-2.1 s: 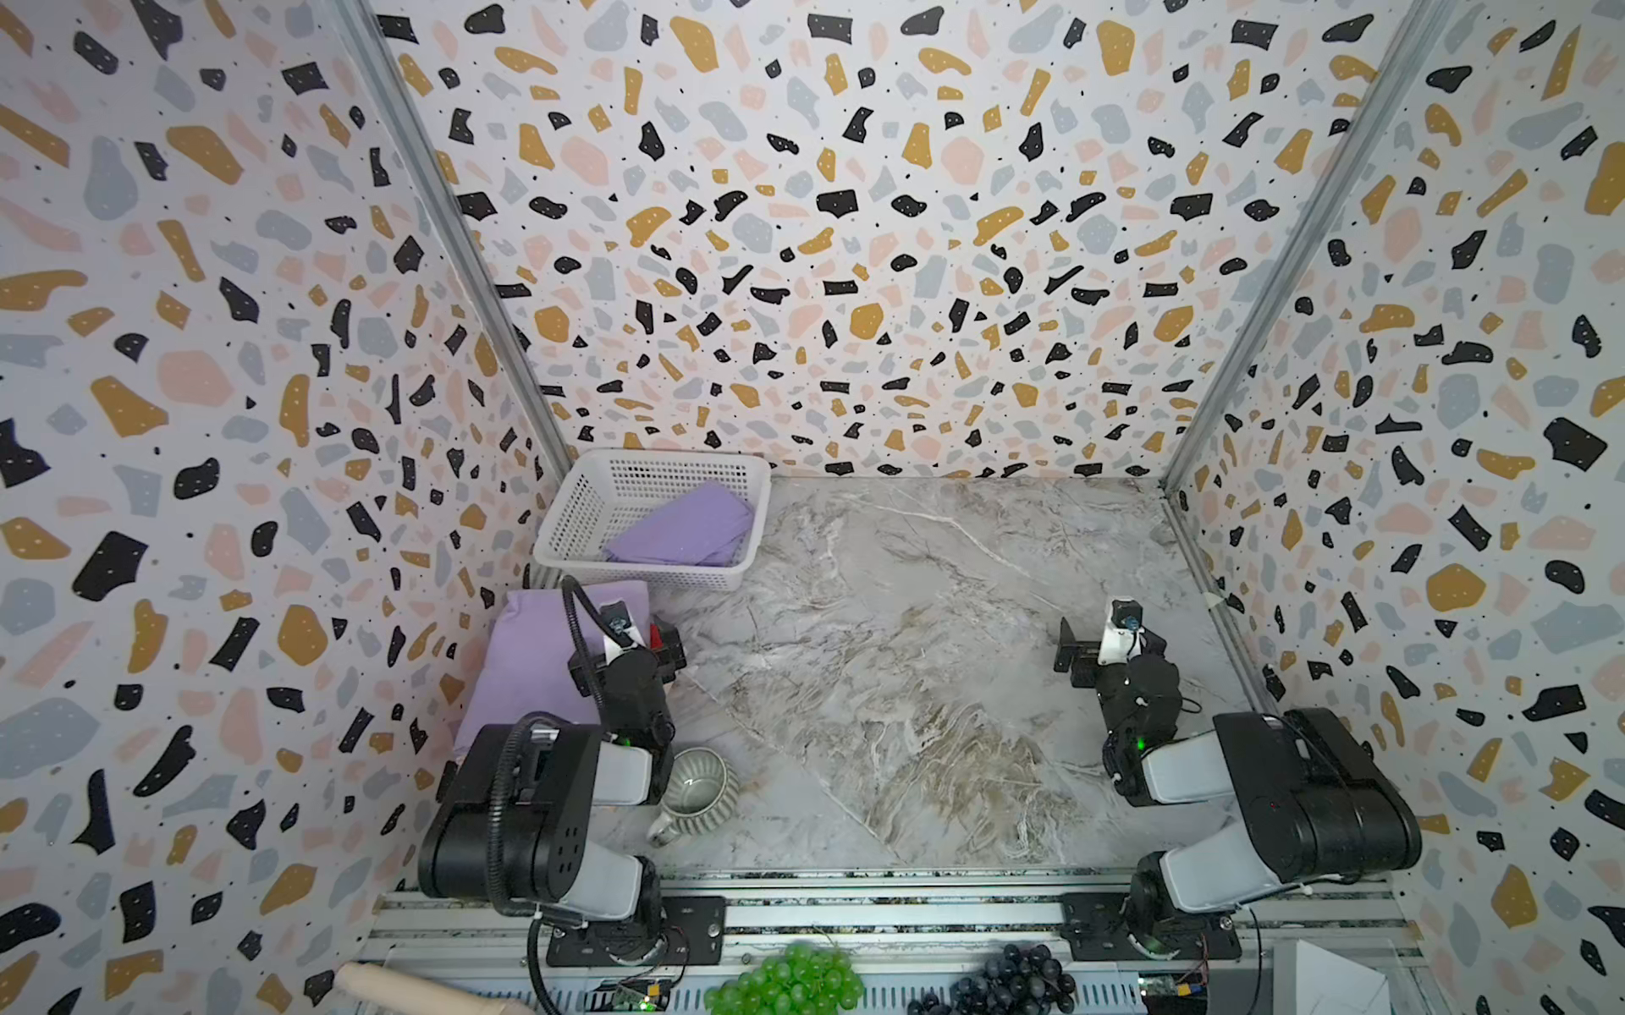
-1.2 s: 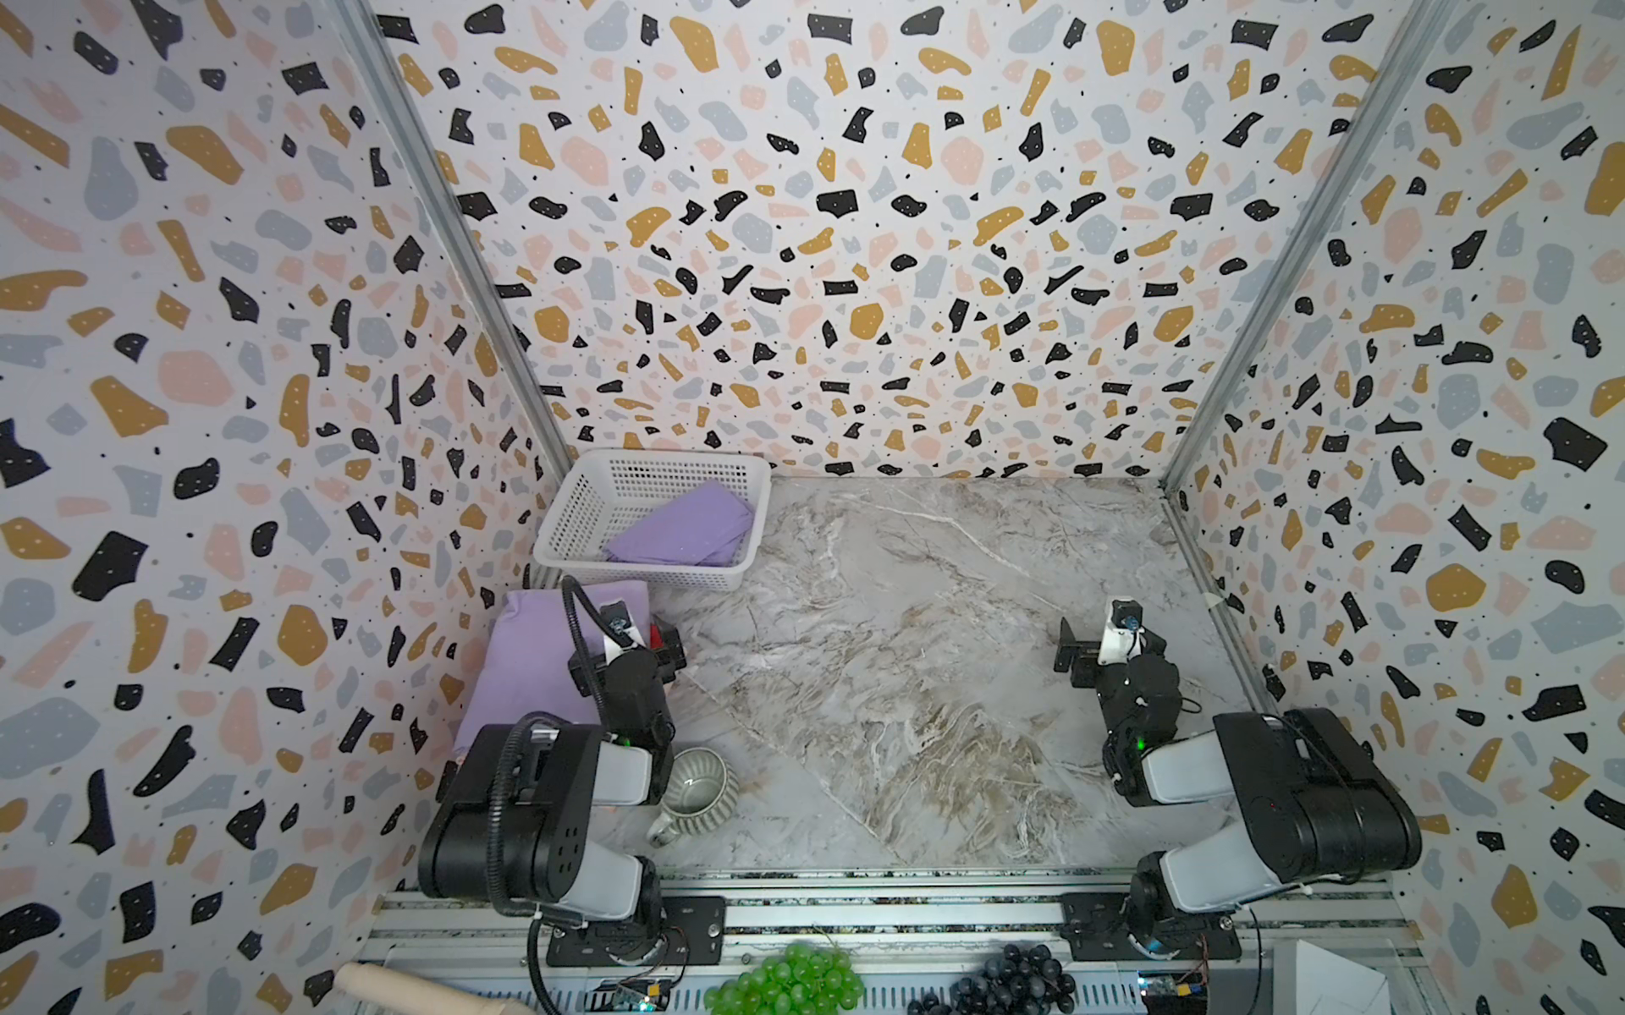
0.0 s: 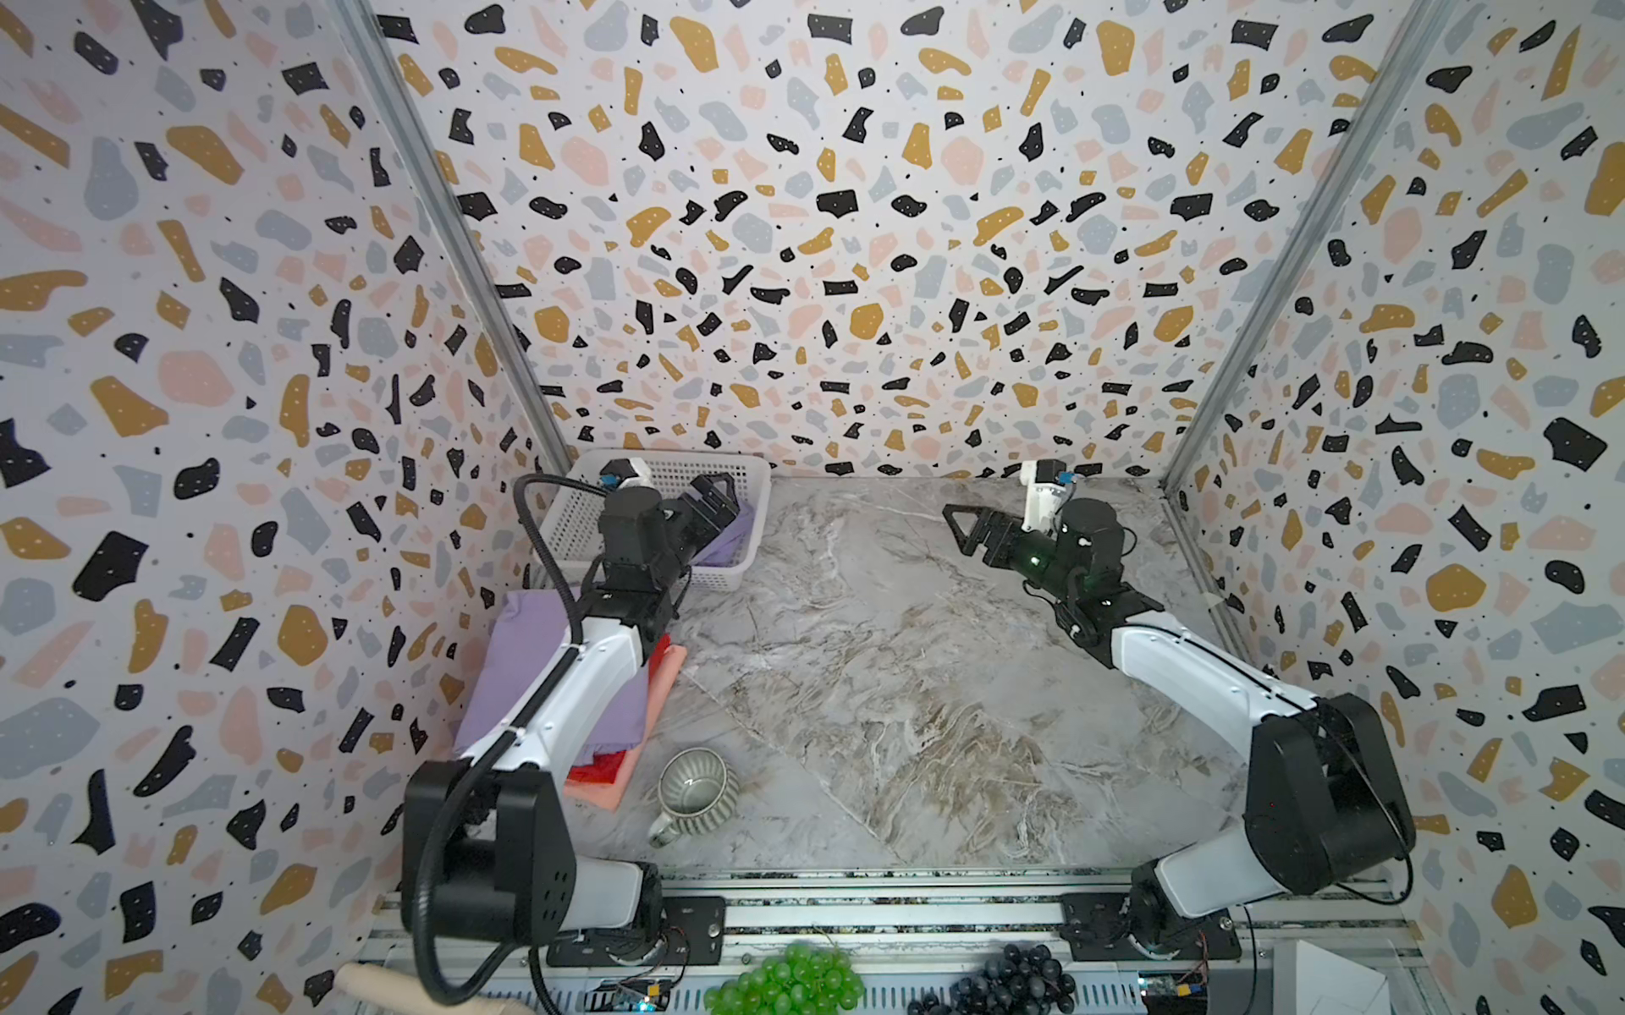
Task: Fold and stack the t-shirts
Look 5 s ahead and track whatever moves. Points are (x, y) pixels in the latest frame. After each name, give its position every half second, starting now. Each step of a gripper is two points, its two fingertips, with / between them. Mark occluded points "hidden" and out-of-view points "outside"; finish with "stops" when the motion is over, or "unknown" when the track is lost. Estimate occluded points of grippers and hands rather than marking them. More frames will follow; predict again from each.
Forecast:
purple t-shirt with SHINE print: (691, 530) (691, 530) (691, 530) (691, 467) (732, 470) (836, 574) (939, 678) (939, 678) (939, 678) (940, 671) (946, 665)
robot's left gripper: (687, 513)/(728, 478) (647, 482)/(702, 465) (651, 530)/(692, 521) (674, 507)/(675, 507) (699, 371)/(700, 371) (870, 540)/(906, 531) (905, 624)/(961, 648) (938, 684)/(963, 699) (962, 682)/(977, 690) (975, 666)/(975, 666) (936, 544)/(936, 544)
robot's right gripper: (946, 511)/(982, 518) (928, 477)/(969, 479) (924, 482)/(973, 482) (922, 498)/(972, 499) (925, 490)/(977, 486) (1049, 481)/(1109, 482) (1049, 563)/(1105, 571) (1059, 618)/(1112, 638) (1050, 645)/(1101, 665) (1047, 644)/(1098, 664) (1002, 651)/(1045, 659)

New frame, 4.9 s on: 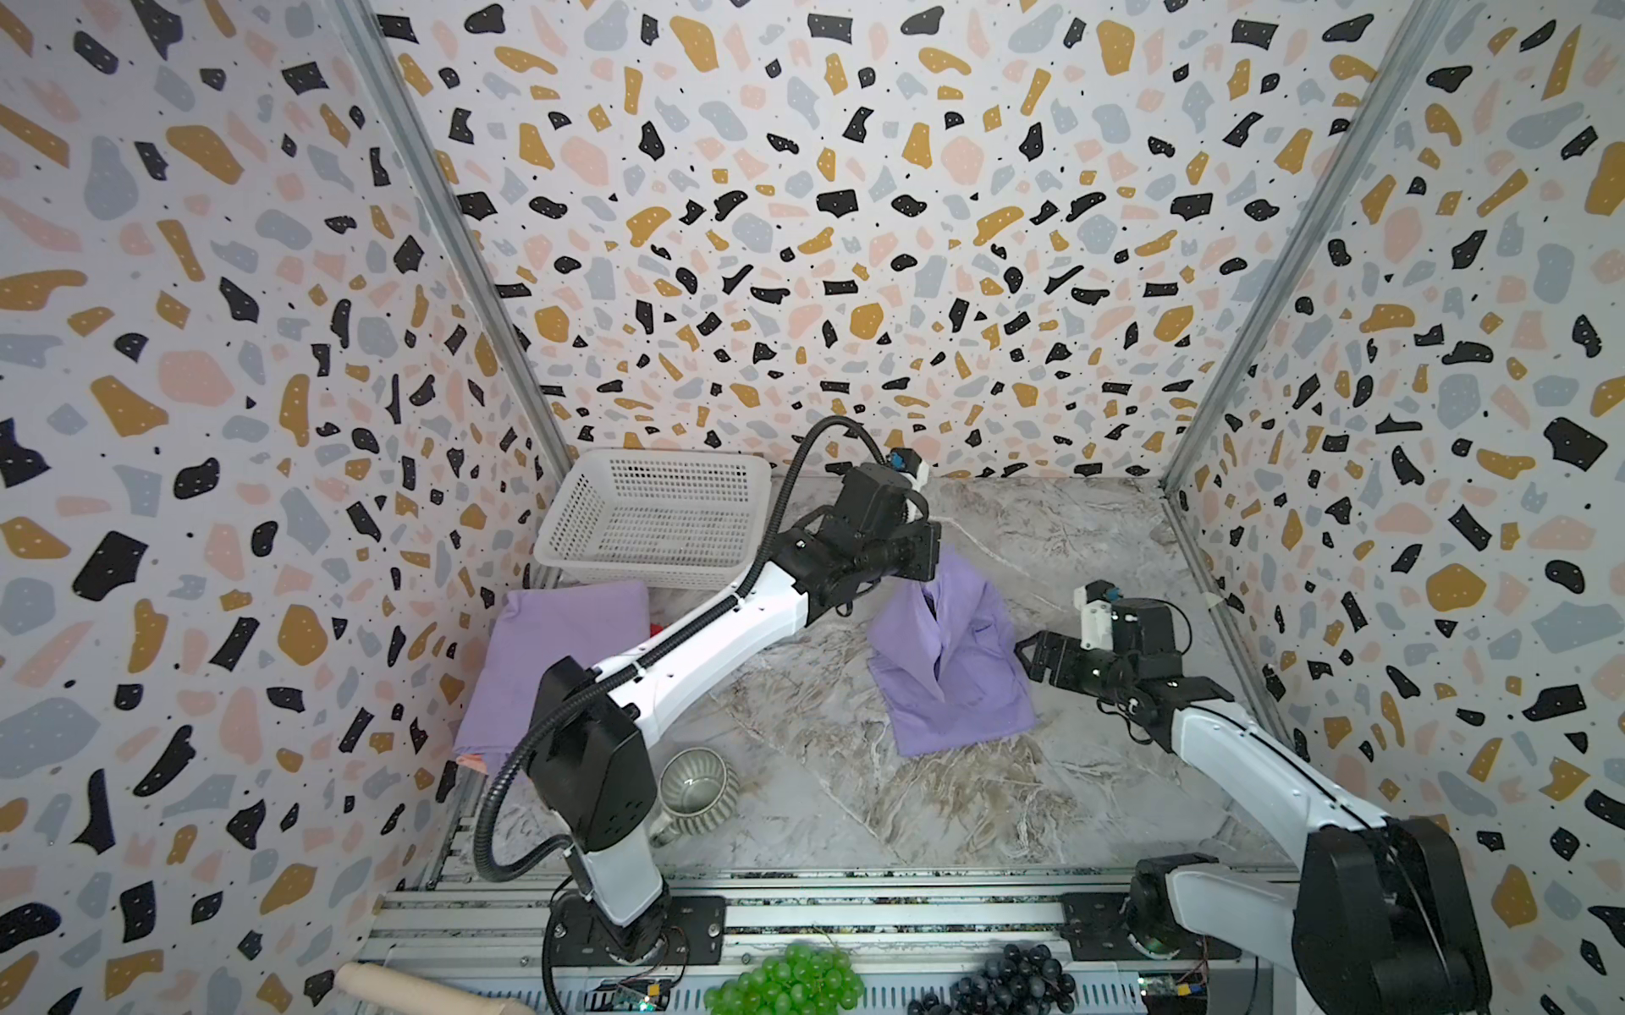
purple t-shirt with SHINE print: (947, 665) (943, 664) (940, 661) (942, 649) (950, 570) (928, 636) (917, 683) (917, 683) (917, 682) (917, 680) (917, 655)
robot's left gripper: (941, 542)/(941, 542) (923, 559)/(923, 559) (910, 543)/(910, 543) (891, 530)/(891, 530) (838, 438)/(838, 438) (809, 499)/(822, 493) (805, 563)/(839, 560) (821, 721)/(852, 732) (836, 713)/(860, 718) (855, 681)/(855, 681) (855, 578)/(855, 578)
robot's right gripper: (1016, 645)/(1061, 657) (957, 641)/(993, 640) (959, 643)/(980, 642) (981, 613)/(982, 613) (1133, 538)/(1134, 538) (1219, 526)/(1259, 544) (1070, 581)/(1106, 594) (951, 640)/(991, 640) (929, 643)/(967, 639) (948, 639)/(949, 639) (1060, 560)/(1060, 560)

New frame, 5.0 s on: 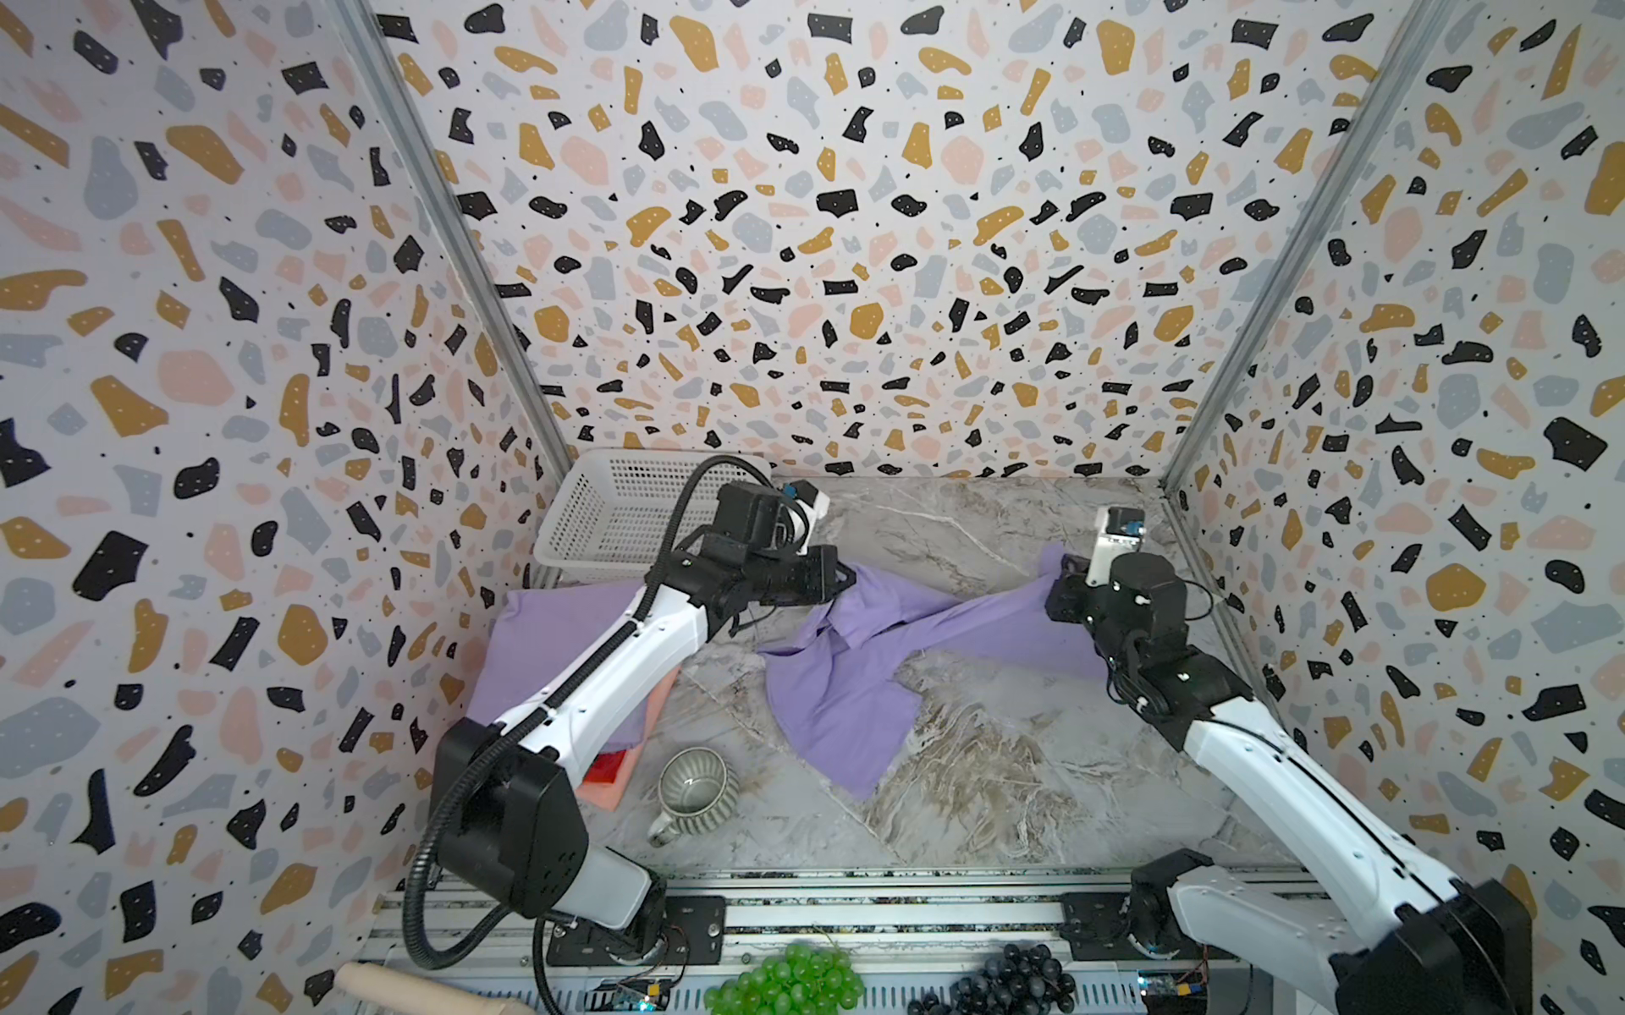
purple t-shirt with SHINE print: (917, 655) (909, 637) (914, 647) (914, 647) (917, 647) (916, 640) (914, 623) stops
robot's left gripper: (855, 578)/(855, 578) (854, 465)/(854, 465) (809, 486)/(836, 474) (817, 660)/(849, 666) (840, 720)/(870, 734) (829, 718)/(854, 727) (802, 698)/(820, 702) stops
robot's right gripper: (1060, 560)/(1060, 560) (1092, 658)/(1092, 658) (1080, 669)/(1121, 690) (1031, 652)/(1066, 659) (1015, 656)/(1048, 658) (1021, 637)/(1027, 637) (1053, 575)/(1057, 575) (1073, 514)/(1078, 513) (1057, 559)/(1089, 564) (1066, 588)/(1089, 595) (1075, 586)/(1085, 589)

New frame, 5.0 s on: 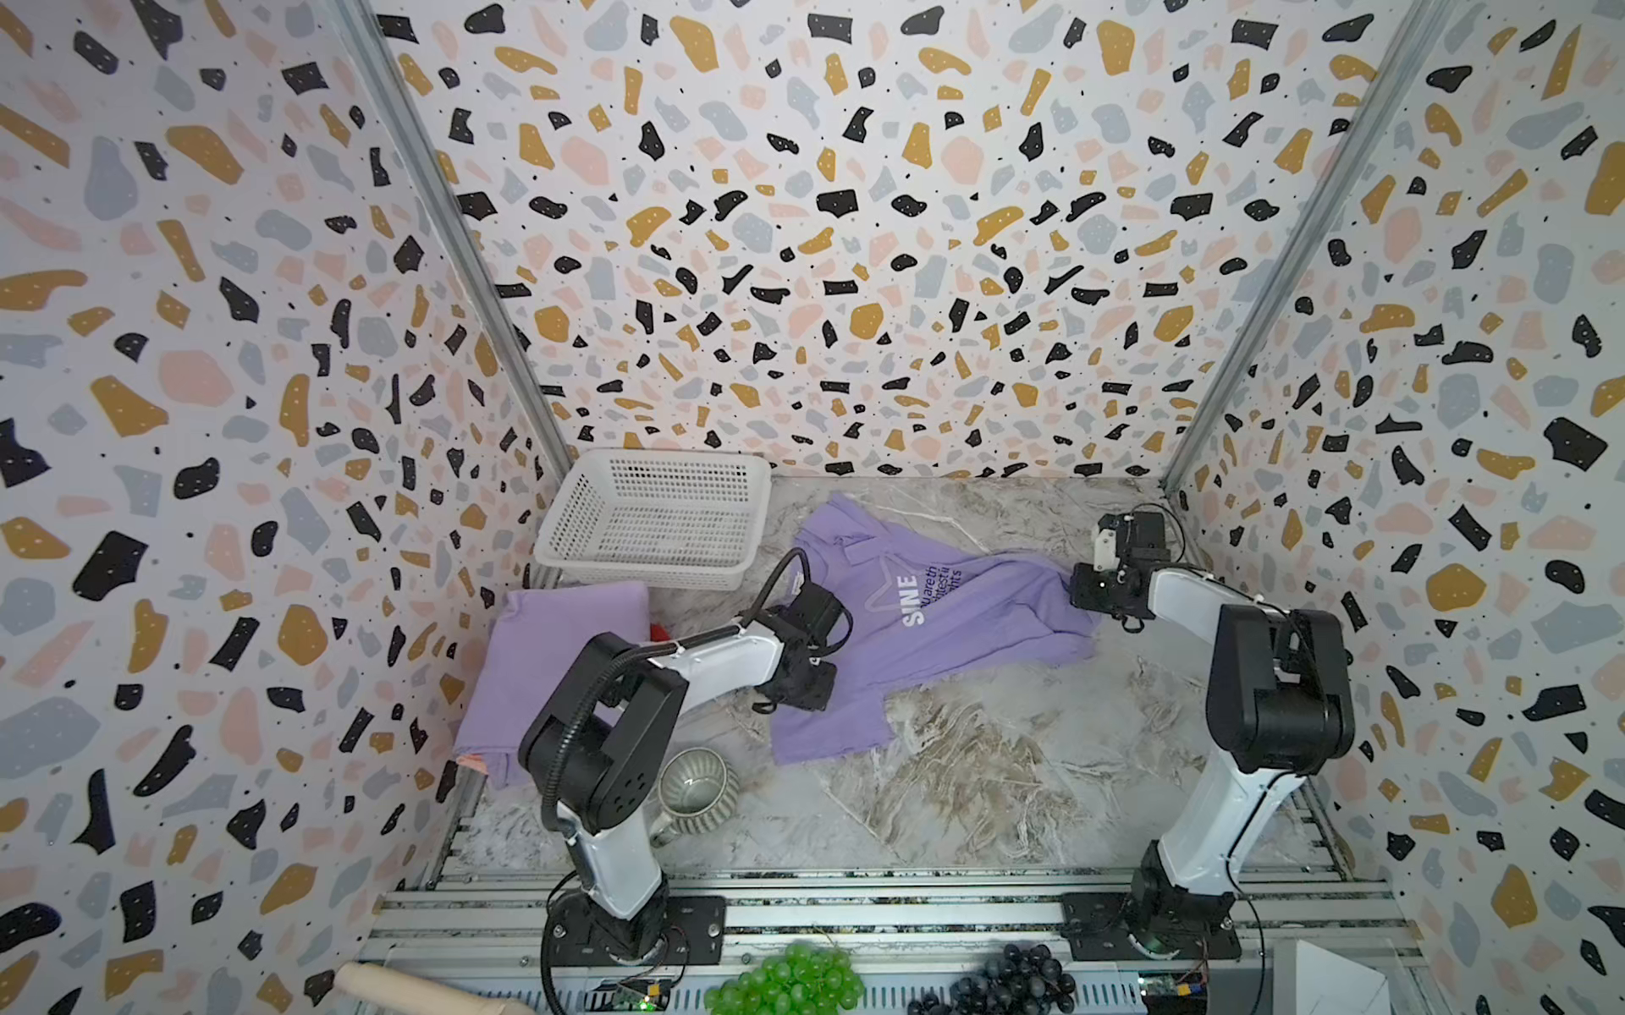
purple t-shirt with SHINE print: (914, 619) (932, 609) (927, 606) (927, 606) (927, 607) (927, 609) (935, 582) (957, 603) (984, 588) (979, 537) (986, 618)
robot's left gripper: (800, 694)/(813, 697) (802, 695)/(811, 697) (802, 693)/(813, 696) (808, 689)/(820, 692) (808, 689)/(819, 692) (808, 689)/(815, 690) (823, 628)/(823, 628) (806, 667)/(806, 667) (848, 494)/(848, 494) (821, 441)/(821, 441) (817, 644)/(844, 642)
robot's right gripper: (1075, 586)/(1085, 589) (1109, 520)/(1110, 520) (1091, 482)/(1122, 490) (1070, 628)/(1099, 650) (1065, 623)/(1090, 644) (1075, 634)/(1077, 634) (1146, 487)/(1147, 488) (1154, 623)/(1155, 624) (1158, 454)/(1159, 455) (1215, 451)/(1217, 452) (1183, 632)/(1225, 660)

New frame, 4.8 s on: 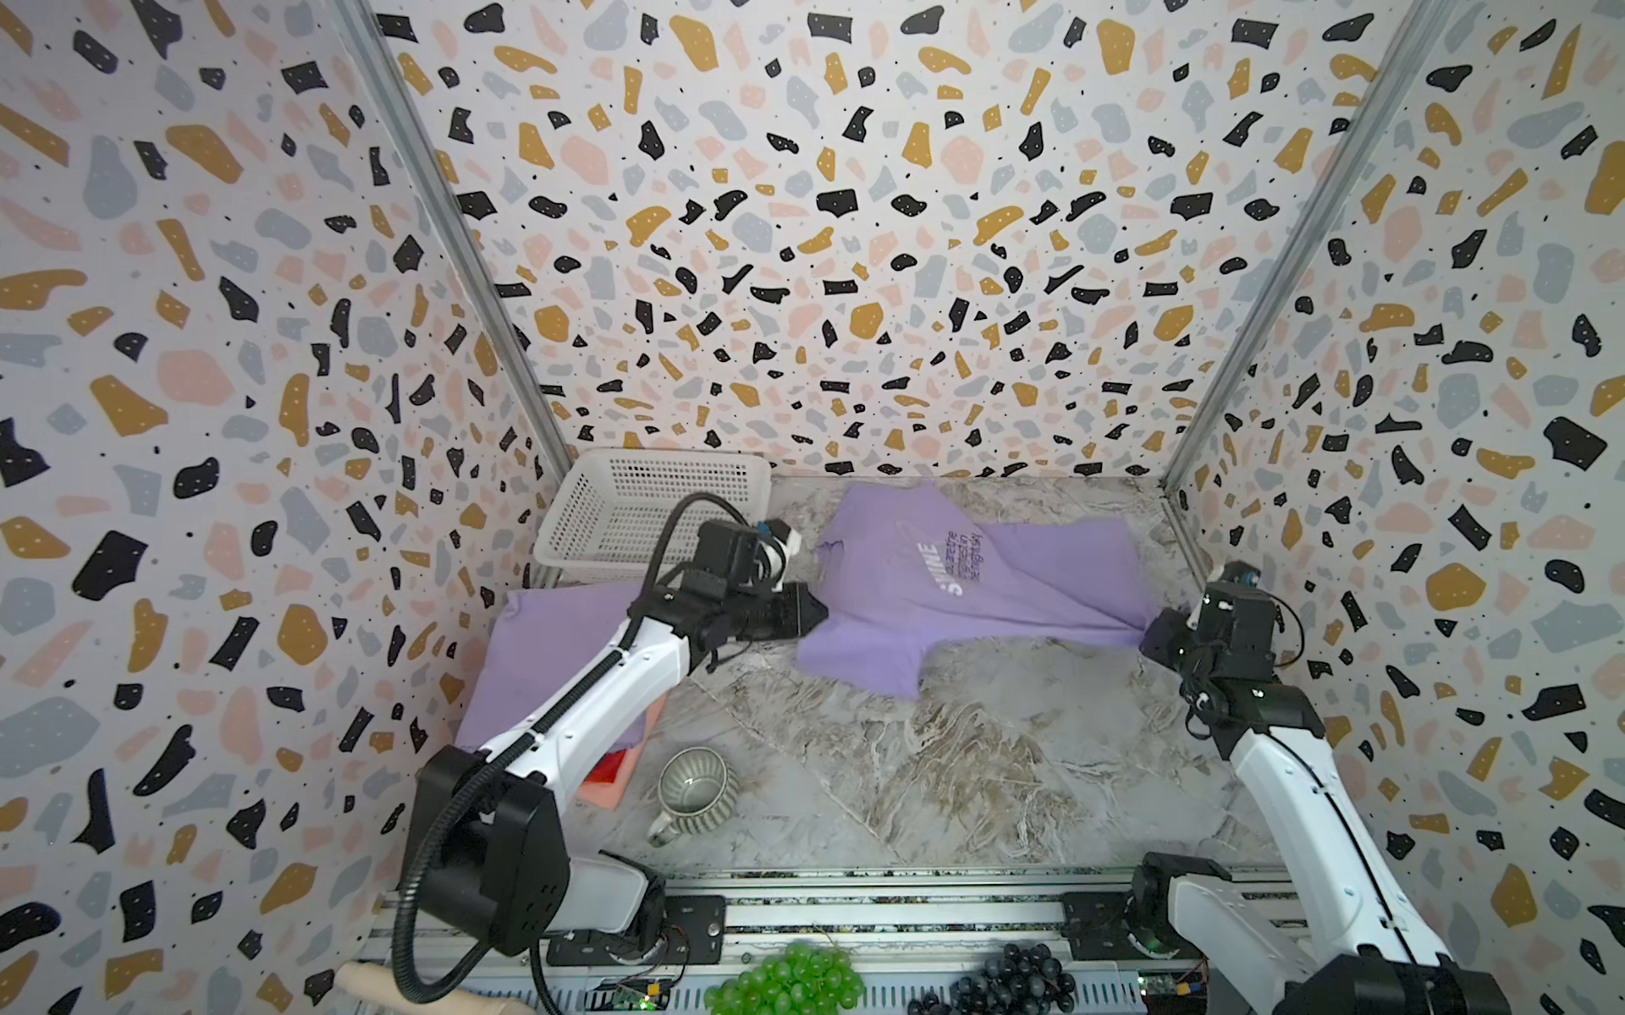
purple t-shirt with SHINE print: (965, 579) (1011, 662) (1011, 662) (1009, 658) (984, 617) (972, 596) (972, 596) (969, 589) (963, 579) stops
robot's left gripper: (822, 611)/(829, 611) (829, 611)/(859, 610) (885, 637)/(913, 638) (874, 640)/(901, 639) (834, 573)/(859, 568) (824, 545)/(851, 540) (861, 663)/(896, 662) (849, 665)/(882, 660) (814, 612)/(844, 605) (746, 639)/(783, 630) (760, 686)/(795, 678)
robot's right gripper: (1171, 620)/(1174, 622) (1160, 602)/(1200, 627) (1096, 600)/(1127, 619) (1060, 616)/(1088, 633) (1022, 547)/(1045, 560) (1049, 524)/(1077, 538) (1106, 595)/(1151, 622) (1067, 624)/(1106, 649) (1044, 574)/(1078, 594) (1114, 600)/(1158, 630) (1128, 654)/(1172, 690)

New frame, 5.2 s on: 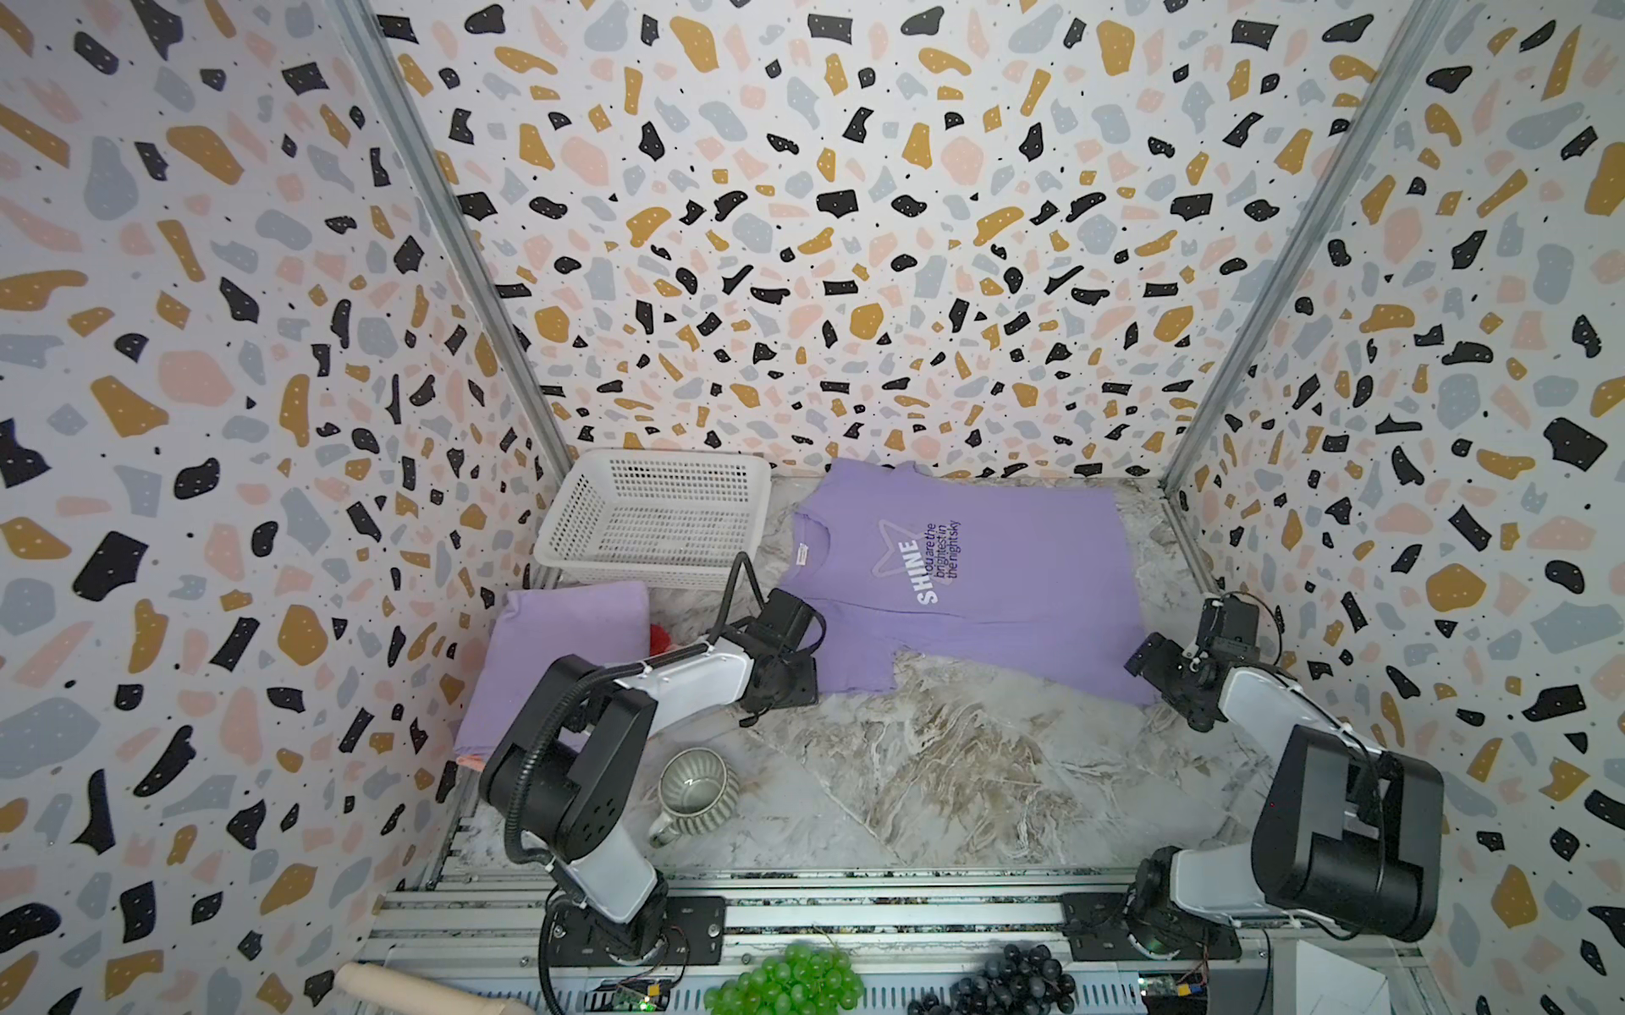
purple t-shirt with SHINE print: (960, 576) (960, 576) (960, 576) (959, 570) (964, 538) (988, 504) (977, 526) (956, 441) (949, 577) (947, 619) (947, 619)
robot's left gripper: (773, 692)/(808, 686) (803, 675)/(808, 674) (812, 678)/(812, 678) (808, 649)/(808, 649) (797, 507)/(797, 507) (696, 352)/(696, 352) (823, 335)/(823, 335) (782, 314)/(782, 314) (799, 647)/(802, 646) (823, 623)/(856, 617) (836, 627)/(871, 628)
robot's right gripper: (1140, 657)/(1183, 694) (1156, 664)/(1199, 704) (1122, 667)/(1158, 698) (1118, 657)/(1118, 657) (1205, 478)/(1206, 478) (1342, 316)/(1343, 317) (1201, 353)/(1201, 353) (1213, 348)/(1213, 348) (1136, 603)/(1146, 608) (1116, 579)/(1147, 595) (1034, 598)/(1058, 611)

